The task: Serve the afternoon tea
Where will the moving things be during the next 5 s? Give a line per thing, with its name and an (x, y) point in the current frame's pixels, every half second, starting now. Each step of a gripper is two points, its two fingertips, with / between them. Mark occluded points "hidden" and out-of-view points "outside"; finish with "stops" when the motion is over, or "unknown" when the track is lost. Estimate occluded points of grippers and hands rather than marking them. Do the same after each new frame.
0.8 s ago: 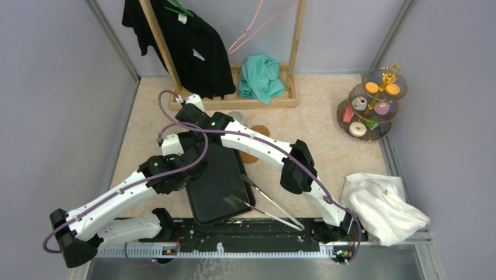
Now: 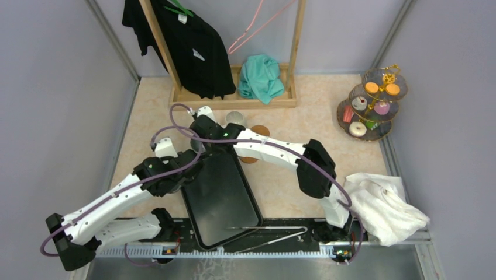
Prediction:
black tray: (218, 199) (217, 200) (217, 202) (216, 203) (216, 205) (215, 206) (213, 207) (207, 203) (194, 193) (179, 187) (171, 182)
metal tongs: (268, 235) (270, 238) (271, 242) (273, 245) (275, 248) (276, 251) stops
dark grey mug: (199, 145) (199, 146) (199, 147) (199, 147) (199, 148) (198, 149) (196, 147) (188, 141) (180, 134) stops
left gripper: (188, 161)/(193, 165) (190, 161)/(196, 165) (193, 162)/(198, 166) (196, 162)/(201, 166) (199, 163)/(204, 167) stops
right gripper: (203, 150)/(208, 152) (210, 158)/(215, 158) (217, 165)/(222, 165) (224, 172)/(229, 172) (231, 180)/(236, 178) (238, 187)/(242, 185) (240, 191)/(245, 188) (231, 183)/(235, 180) (215, 168)/(220, 164) (200, 156)/(204, 153) (190, 152)/(195, 149)

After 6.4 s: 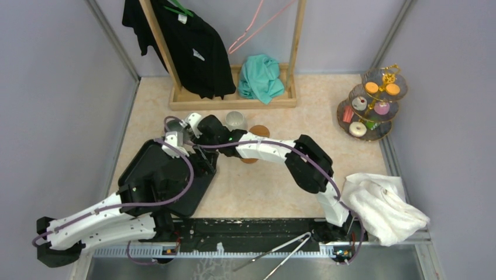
round brown coaster: (259, 134) hidden (259, 134) (259, 134) (259, 134) (259, 134) (261, 137) (263, 139) (267, 144) (269, 147) (270, 147)
left gripper: (204, 154)/(212, 169) (215, 136)/(225, 155) (216, 113)/(228, 132) (217, 108)/(231, 124) (217, 111)/(231, 126) (218, 115)/(231, 129) (218, 117)/(229, 130) (218, 120)/(228, 132) (220, 120)/(229, 133) (227, 117)/(234, 131) (231, 116)/(237, 128)
right gripper: (198, 145)/(210, 142) (218, 140)/(229, 136) (245, 131)/(253, 129) (252, 129)/(258, 128) (253, 128)/(258, 128) (254, 129)/(259, 128) (256, 131)/(262, 130) (259, 133)/(265, 132) (264, 137)/(269, 136) stops

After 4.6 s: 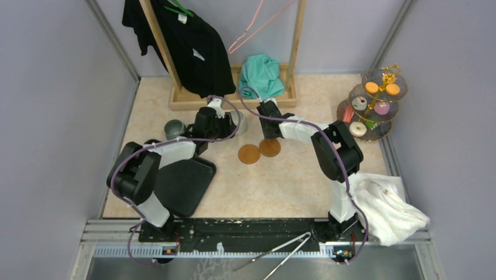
pale speckled mug: (236, 123) (237, 122) (238, 121) (240, 121) (242, 121) (244, 122) (246, 123) (249, 124) (254, 126) (264, 131) (272, 134)
round brown coaster: (270, 147) (270, 147) (270, 147) (270, 147) (270, 148) (272, 148) (277, 148) (282, 148) stops
left gripper: (229, 115)/(235, 129) (231, 117)/(237, 128) (234, 118)/(240, 128) (236, 119)/(242, 127) (235, 120)/(240, 126) (237, 121)/(241, 126) (240, 123)/(245, 127) (243, 125)/(248, 128) (248, 128)/(253, 131) (258, 132)/(264, 135) (265, 135)/(270, 139)
right gripper: (267, 139)/(272, 138) (268, 138)/(273, 137) (269, 136)/(275, 135) (270, 136)/(275, 135) (267, 143)/(272, 142) (269, 146)/(274, 145) (275, 148)/(281, 147) (282, 149)/(288, 148) (289, 147)/(294, 146) (308, 133)/(314, 133) (316, 121)/(324, 122)

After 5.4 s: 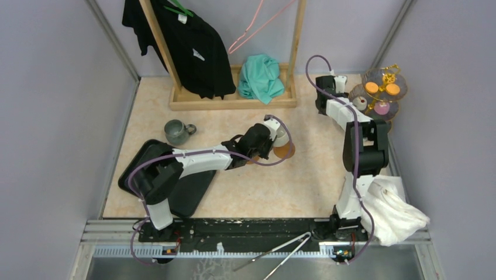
three-tier pastry stand: (370, 107) (373, 105) (373, 104) (361, 107) (350, 110) (342, 112) stops
left gripper: (270, 138)/(274, 142) (270, 138)/(275, 142) (272, 140)/(277, 144) (274, 141)/(278, 145) (276, 143)/(280, 147) (278, 144)/(282, 148) (280, 143)/(285, 148) (282, 143)/(288, 148) (279, 138)/(291, 149) (274, 133)/(292, 148) (271, 133)/(291, 148)
right gripper: (319, 113)/(328, 114) (326, 114)/(335, 114) (330, 117)/(339, 116) (320, 119)/(328, 117) (310, 121)/(318, 119) (303, 123)/(310, 120) (302, 124)/(310, 121) (301, 124)/(309, 121) (301, 125)/(308, 121) (299, 124)/(308, 121) (296, 123)/(305, 121)

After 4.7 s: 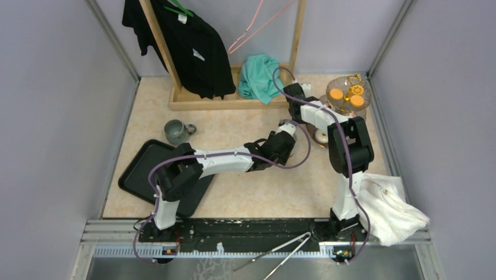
left gripper: (273, 132)/(292, 147) (270, 134)/(290, 148) (269, 132)/(291, 145) (261, 129)/(288, 141) (234, 127)/(265, 137) (209, 122)/(226, 140) (180, 129)/(198, 141) (162, 130)/(187, 139) (155, 130)/(180, 137) stops
right gripper: (298, 124)/(307, 121) (295, 123)/(304, 121) (292, 122)/(301, 120) (287, 120)/(297, 118) (277, 117)/(286, 116) (253, 121)/(262, 118) (217, 123)/(226, 125) (197, 123)/(209, 131) (189, 124)/(199, 135) (185, 125)/(193, 135) (185, 126)/(191, 133)

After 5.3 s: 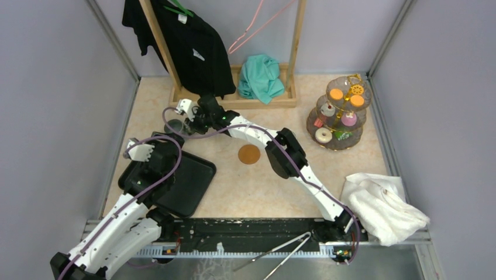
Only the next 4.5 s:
dark grey mug: (177, 131) (184, 129) (200, 129) (213, 137) stops
left gripper: (155, 132)/(182, 140) (155, 133)/(183, 141) (157, 135)/(185, 143) (161, 134)/(189, 143) stops
right gripper: (185, 126)/(190, 132) (193, 127)/(197, 132) (207, 129)/(211, 133) (218, 139)/(223, 142) (219, 141)/(224, 144) (217, 142)/(224, 146) (213, 143)/(223, 154) stops

